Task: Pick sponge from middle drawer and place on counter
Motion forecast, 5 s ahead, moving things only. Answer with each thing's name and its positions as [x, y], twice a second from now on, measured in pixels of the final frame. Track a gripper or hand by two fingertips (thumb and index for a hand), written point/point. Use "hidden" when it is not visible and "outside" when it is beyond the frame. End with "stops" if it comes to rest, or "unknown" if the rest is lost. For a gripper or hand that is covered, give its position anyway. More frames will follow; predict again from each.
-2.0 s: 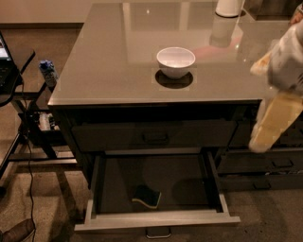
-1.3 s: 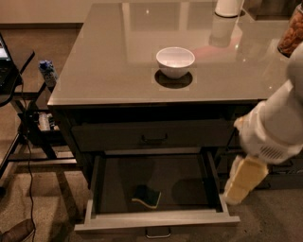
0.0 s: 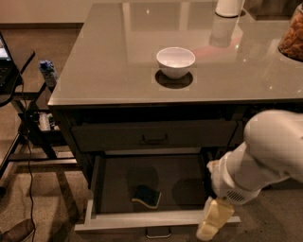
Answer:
robot gripper with yellow fingers: [202, 236]/[209, 165] [195, 239]/[202, 171] [188, 240]/[196, 176] [170, 232]/[184, 176] [160, 226]/[177, 174] [154, 224]/[171, 176] [147, 219]/[165, 176] [144, 216]/[161, 174] [142, 213]/[160, 173] [140, 211]/[159, 173] [139, 211]/[157, 173]

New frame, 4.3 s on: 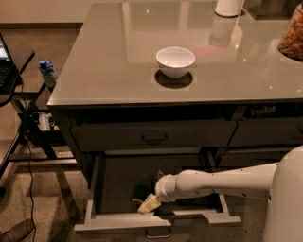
robot gripper with yellow fingers: [141, 211]/[159, 173] [139, 211]/[158, 173] [136, 210]/[155, 173] [136, 211]/[155, 174] [139, 212]/[157, 176] [140, 213]/[158, 178] [140, 211]/[158, 179] [142, 205]/[158, 179] [142, 203]/[156, 180] [142, 201]/[155, 181] [143, 200]/[155, 183]
human hand: outside outside [1, 200]/[0, 208] [4, 202]/[0, 209] [10, 204]/[0, 209] [9, 206]/[0, 211] outside outside outside outside outside

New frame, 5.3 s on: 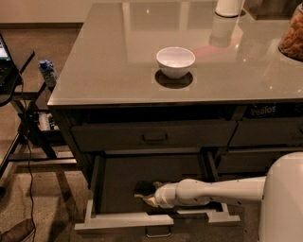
green and yellow sponge: [147, 191] [140, 191] [138, 188] [140, 182] [141, 177] [139, 175] [136, 168] [130, 159] [128, 156] [125, 146] [120, 130]
robot gripper with yellow fingers: [144, 199]/[154, 184] [137, 199]/[147, 183] [135, 196]/[145, 179] [138, 191]/[149, 173] [139, 185]/[150, 166] [137, 183]/[147, 165] [133, 178]/[144, 158] [128, 171]/[139, 149] [126, 168]/[137, 146] [123, 158]/[134, 135] [118, 143]/[129, 119]

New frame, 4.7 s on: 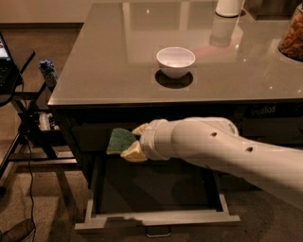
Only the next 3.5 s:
green and yellow sponge: [124, 143] [118, 124] [115, 112] [112, 98] [104, 81] [98, 73] [98, 77] [98, 77]
robot gripper with yellow fingers: [122, 155]/[133, 132] [115, 136]/[127, 112] [113, 125]/[125, 101] [111, 111]/[122, 88] [102, 92]/[113, 72] [96, 84]/[107, 64] [97, 86]/[108, 67] [97, 86]/[108, 67]

